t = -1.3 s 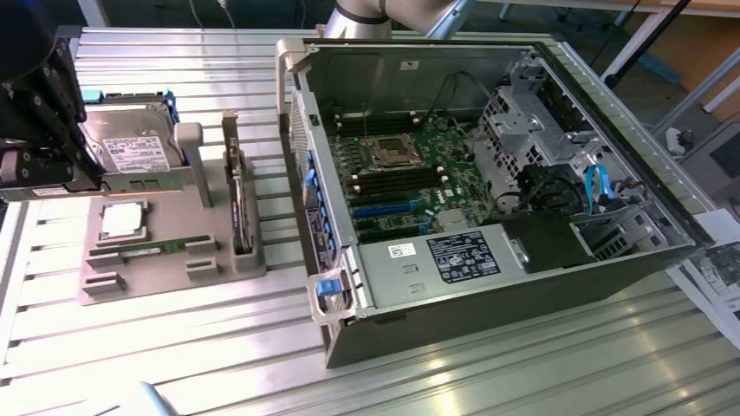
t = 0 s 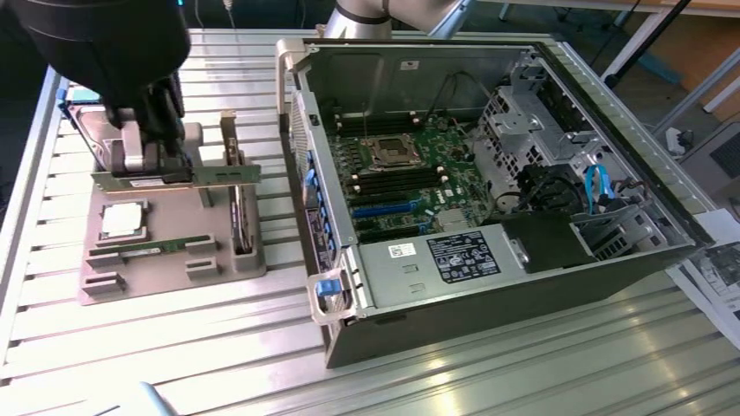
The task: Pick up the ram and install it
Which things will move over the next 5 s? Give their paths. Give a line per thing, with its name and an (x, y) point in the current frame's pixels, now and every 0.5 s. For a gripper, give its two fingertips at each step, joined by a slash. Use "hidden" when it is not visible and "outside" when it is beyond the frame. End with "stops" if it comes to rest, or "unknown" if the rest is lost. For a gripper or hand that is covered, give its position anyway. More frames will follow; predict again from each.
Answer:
green RAM stick: (177, 178) (210, 175) (244, 173) (277, 170) (303, 168) (318, 166) (348, 164) (375, 162) (400, 161) (413, 157) (428, 150)
black robot gripper: (177, 181)/(177, 172) (211, 179)/(211, 169) (245, 176)/(245, 167) (279, 173)/(279, 164) (305, 172)/(305, 162) (320, 170)/(320, 161) (349, 168)/(348, 158) (376, 165)/(375, 156) (400, 163)/(399, 155) (417, 160)/(416, 152) (433, 153)/(432, 145)

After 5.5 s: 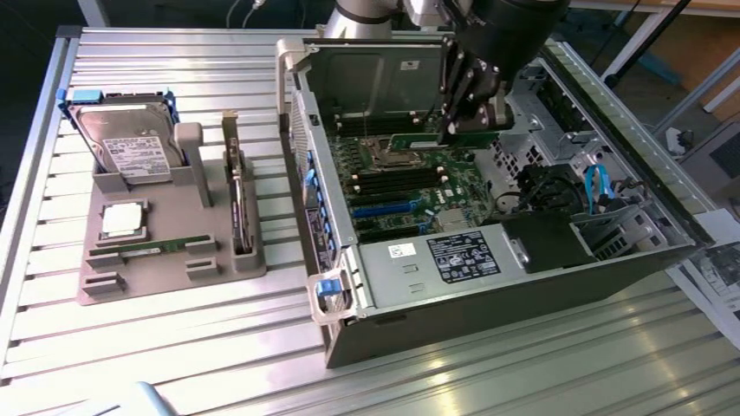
green RAM stick: (444, 141) (450, 133) (452, 125) (453, 122) (453, 122) (452, 126) (448, 131) (442, 138) (435, 145) (428, 152) (421, 159)
black robot gripper: (449, 143)/(447, 135) (454, 135)/(453, 127) (457, 128)/(456, 120) (458, 125)/(457, 117) (458, 125)/(457, 117) (456, 128)/(455, 120) (453, 133)/(452, 125) (448, 139)/(447, 132) (443, 146)/(442, 138) (438, 152)/(437, 145) (432, 158)/(431, 151)

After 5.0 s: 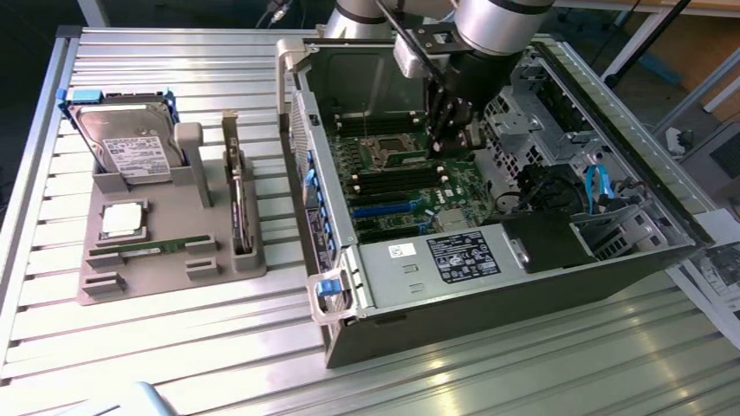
green RAM stick: (421, 159) (414, 164) (409, 169) (406, 172) (404, 174) (402, 176) (400, 178) stops
black robot gripper: (432, 158)/(431, 151) (426, 163)/(425, 156) (421, 167)/(420, 160) (417, 171)/(416, 164) (415, 173)/(414, 166) (413, 175)/(412, 168) (411, 177)/(410, 170) (408, 178)/(407, 171) stops

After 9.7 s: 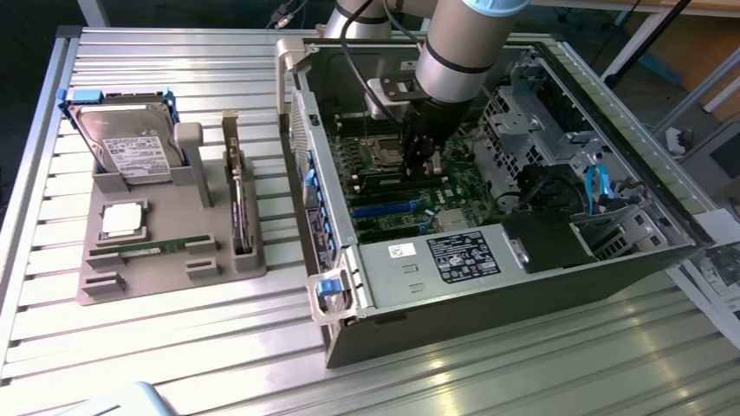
black robot gripper: (406, 180)/(405, 173) (406, 182)/(404, 173) (406, 184)/(404, 172) (406, 183)/(404, 171) (408, 179)/(406, 166) (411, 171)/(409, 160) (418, 166)/(416, 156) (430, 164)/(429, 155) (443, 162)/(442, 155) (453, 161)/(452, 155) (454, 161)/(453, 156)

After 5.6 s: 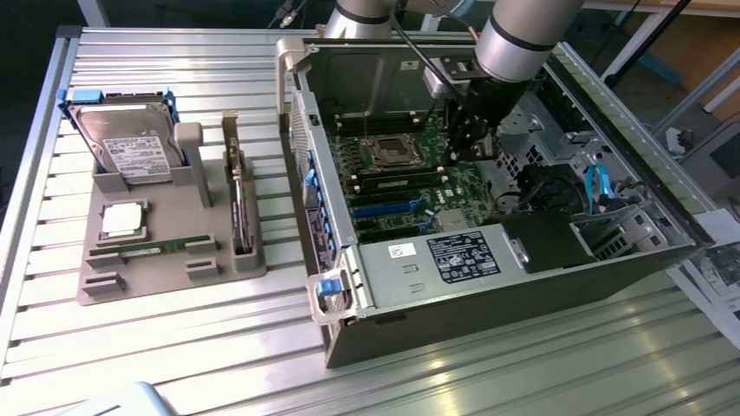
black robot gripper: (451, 166)/(450, 161) (448, 173)/(447, 167) (446, 176)/(445, 170) (445, 177)/(444, 171) (445, 177)/(444, 171) (446, 175)/(445, 169) (447, 173)/(446, 167) (442, 171)/(441, 165) (424, 172)/(423, 166) (408, 173)/(407, 167) (393, 174)/(392, 168)

